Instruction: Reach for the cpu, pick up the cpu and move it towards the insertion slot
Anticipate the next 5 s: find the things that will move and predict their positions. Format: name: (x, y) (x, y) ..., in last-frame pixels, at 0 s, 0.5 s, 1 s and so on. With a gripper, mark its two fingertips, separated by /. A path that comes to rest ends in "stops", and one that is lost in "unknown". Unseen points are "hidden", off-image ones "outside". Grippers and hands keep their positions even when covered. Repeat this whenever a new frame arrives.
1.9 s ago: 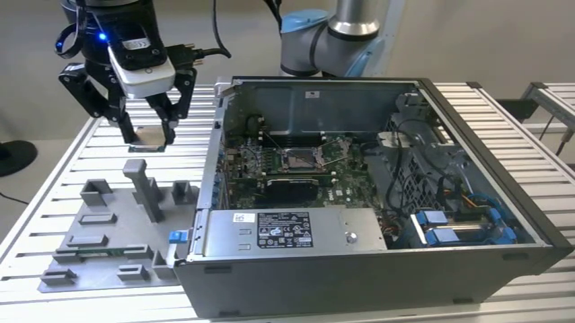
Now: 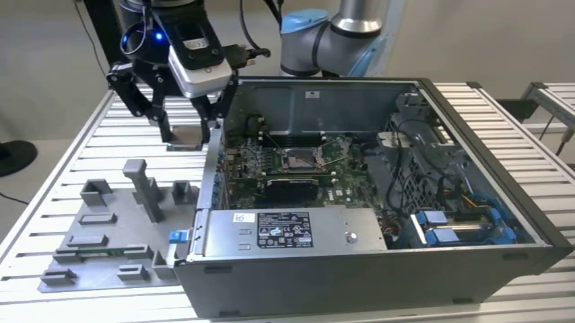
square CPU chip: (185, 138) (194, 138) (203, 137) (212, 137) (221, 136) (231, 135) (239, 135) (247, 135) (254, 135) (261, 135) (267, 135)
gripper: (196, 138)/(196, 138) (204, 138)/(204, 138) (213, 137)/(213, 137) (221, 137)/(221, 137) (229, 137)/(229, 137) (237, 137)/(237, 137) (246, 136)/(246, 136) (253, 136)/(253, 136) (261, 136)/(261, 136) (268, 136)/(268, 136) (274, 136)/(274, 136)

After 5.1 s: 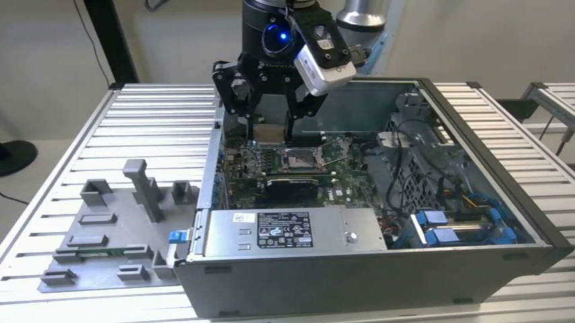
square CPU chip: (269, 135) (279, 134) (290, 134) (301, 134) (312, 134) (315, 130) (318, 127) (318, 122) (316, 114) (314, 107) (314, 102)
gripper: (276, 136)/(276, 136) (284, 135)/(284, 135) (295, 135)/(295, 135) (305, 135)/(305, 135) (316, 135)/(316, 135) (321, 133)/(321, 133) (323, 128)/(323, 128) (322, 122)/(322, 122) (321, 116)/(321, 116) (319, 109)/(319, 109) (318, 103)/(318, 103)

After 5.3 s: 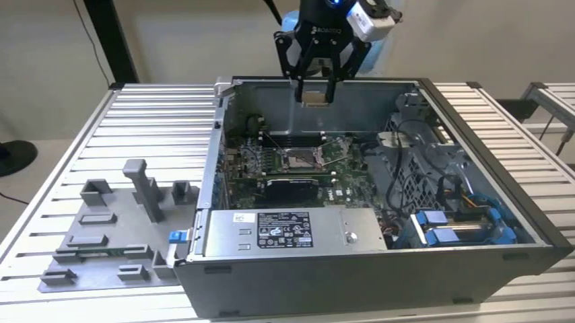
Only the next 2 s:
gripper: (318, 101)/(318, 101) (316, 97)/(316, 97) (314, 94)/(314, 94) stops

